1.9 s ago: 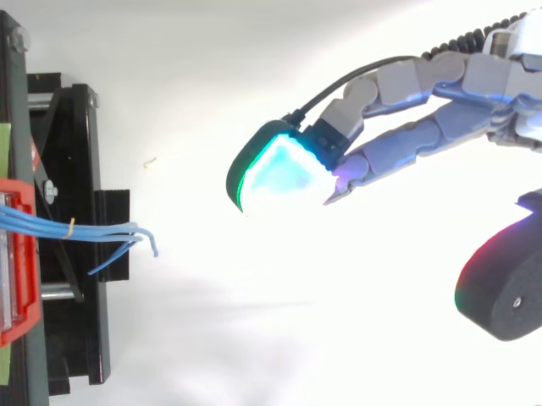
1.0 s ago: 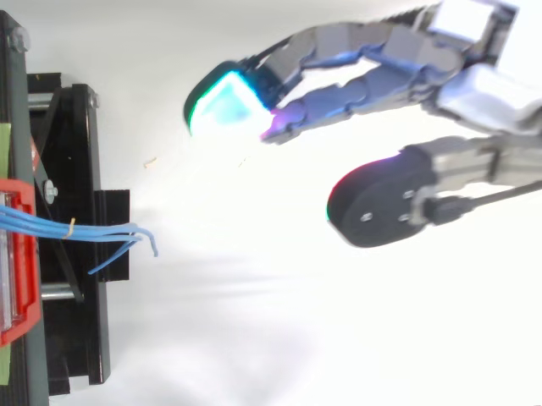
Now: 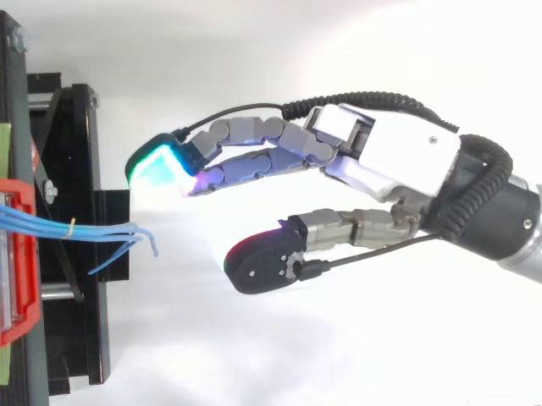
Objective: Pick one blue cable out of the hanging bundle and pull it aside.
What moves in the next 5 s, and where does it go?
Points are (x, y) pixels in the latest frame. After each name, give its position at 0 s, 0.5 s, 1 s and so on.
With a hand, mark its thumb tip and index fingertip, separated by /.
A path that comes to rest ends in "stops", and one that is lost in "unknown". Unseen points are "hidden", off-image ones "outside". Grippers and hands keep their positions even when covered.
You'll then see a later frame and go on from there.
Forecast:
blue cable: (80, 228) (80, 228) (80, 228) (80, 228) (80, 230) (81, 232) (82, 235) (83, 236) (83, 240) (83, 244) (83, 252)
blue cable: (80, 232) (80, 232) (80, 232) (80, 232) (80, 233) (81, 235) (82, 237) (83, 239) (83, 243) (83, 247) (83, 255)
blue cable: (86, 239) (86, 239) (86, 239) (86, 239) (86, 239) (87, 240) (87, 242) (88, 244) (88, 248) (87, 253) (86, 261)
robot hand with glowing fingertips: (224, 269)/(142, 197) (197, 250)/(129, 182) (160, 253)/(94, 195) (143, 259)/(72, 208) (130, 281)/(56, 230) (124, 291)/(53, 244) (125, 288)/(60, 248) (129, 285)/(73, 255) (127, 291)/(83, 267) (115, 306)/(76, 280) (97, 322)/(63, 295)

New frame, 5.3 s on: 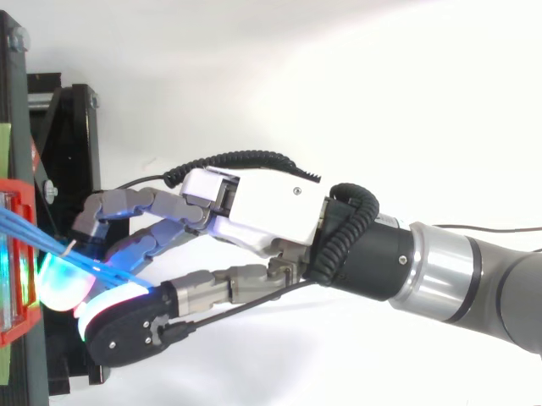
blue cable: (83, 257) (85, 255) (87, 252) (90, 250) (95, 249) (98, 247) (96, 243) (96, 237) (98, 228) (101, 220) (103, 218)
blue cable: (83, 261) (85, 258) (87, 256) (90, 253) (95, 252) (96, 250) (94, 246) (94, 241) (96, 233) (99, 226) (102, 228)
blue cable: (85, 266) (86, 263) (87, 259) (90, 257) (93, 256) (94, 254) (92, 250) (92, 245) (94, 239) (95, 234) (97, 239)
robot hand with glowing fingertips: (84, 333)/(54, 305) (93, 323)/(67, 300) (102, 314)/(80, 296) (107, 309)/(91, 293) (106, 312)/(100, 295) (92, 313)/(94, 294) (72, 314)/(77, 293) (68, 305)/(71, 285) (77, 283)/(77, 269) (81, 264)/(79, 256) (62, 259)/(65, 258)

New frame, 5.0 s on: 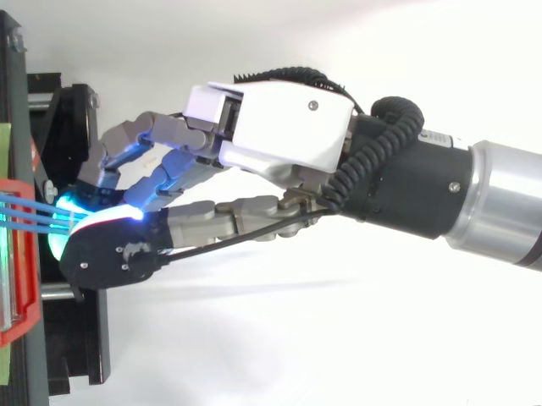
blue cable: (103, 218) (110, 218) (117, 218) (123, 215) (123, 206) (128, 195) (131, 189) (130, 186) (127, 175) (134, 155) (140, 153)
blue cable: (102, 228) (106, 228) (111, 229) (115, 227) (118, 214) (123, 208) (125, 207) (126, 205) (129, 200) (133, 184) (139, 178)
robot hand with glowing fingertips: (62, 259)/(65, 258) (64, 259)/(69, 258) (65, 258)/(73, 259) (72, 261)/(78, 258) (97, 278)/(88, 252) (93, 252)/(98, 245) (85, 230)/(103, 240) (86, 227)/(105, 236) (82, 211)/(106, 226) (109, 217)/(114, 206) (131, 212)/(127, 194)

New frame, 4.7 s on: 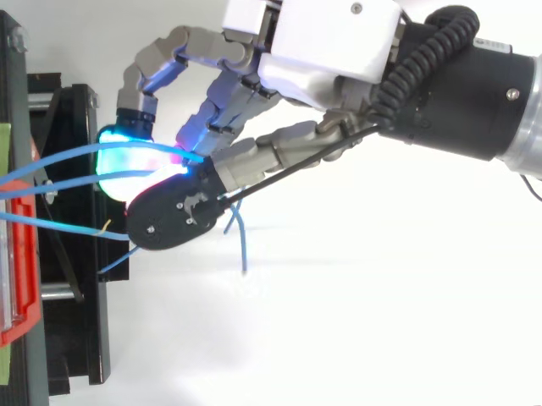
blue cable: (140, 145) (141, 159) (142, 172) (140, 187) (130, 208) (130, 213) (128, 212) (134, 201) (139, 189) (140, 172) (140, 154)
blue cable: (137, 174) (140, 181) (143, 187) (143, 200) (132, 230) (129, 241) (124, 245) (108, 235) (91, 226) (87, 227) (85, 229)
blue cable: (95, 233) (94, 232) (94, 232) (93, 234) (93, 242) (91, 250) (89, 255) (89, 248) (89, 240) stops
robot hand with glowing fingertips: (129, 224)/(120, 197) (133, 202)/(132, 192) (137, 180)/(144, 187) (135, 171)/(146, 194) (113, 198)/(122, 234) (109, 246)/(105, 251) (101, 251)/(100, 253) (104, 228)/(109, 240) (107, 205)/(118, 228) (111, 188)/(122, 211) (115, 173)/(124, 194)

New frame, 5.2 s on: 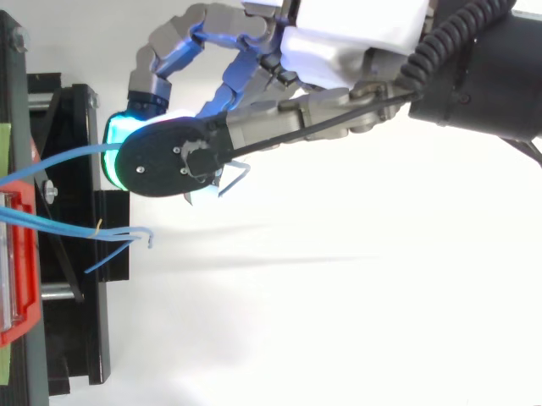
blue cable: (140, 148) (160, 140) (180, 133) (200, 125) (157, 129) (146, 126) (157, 116) (165, 118) (165, 125) (165, 133) (165, 142)
robot hand with glowing fingertips: (117, 167)/(125, 188) (137, 156)/(145, 183) (157, 145)/(165, 179) (177, 134)/(185, 174) (175, 157)/(178, 169) (172, 158)/(170, 166) (173, 151)/(167, 163) (169, 138)/(171, 163) (173, 138)/(177, 166) (182, 146)/(182, 168) (190, 154)/(187, 171)

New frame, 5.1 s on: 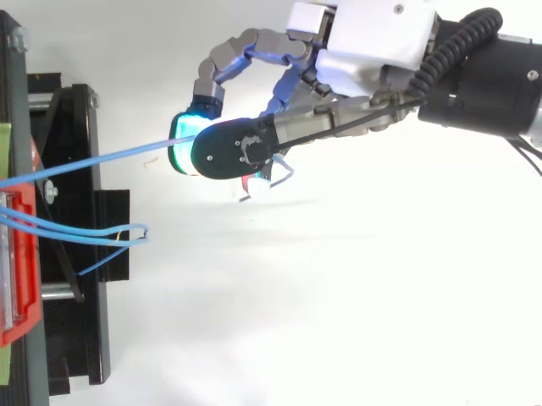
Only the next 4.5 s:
blue cable: (165, 144) (174, 151) (182, 157) (163, 154) stops
robot hand with glowing fingertips: (192, 156)/(188, 172) (199, 165)/(193, 178) (207, 173)/(198, 184) (195, 176)/(183, 187) stops

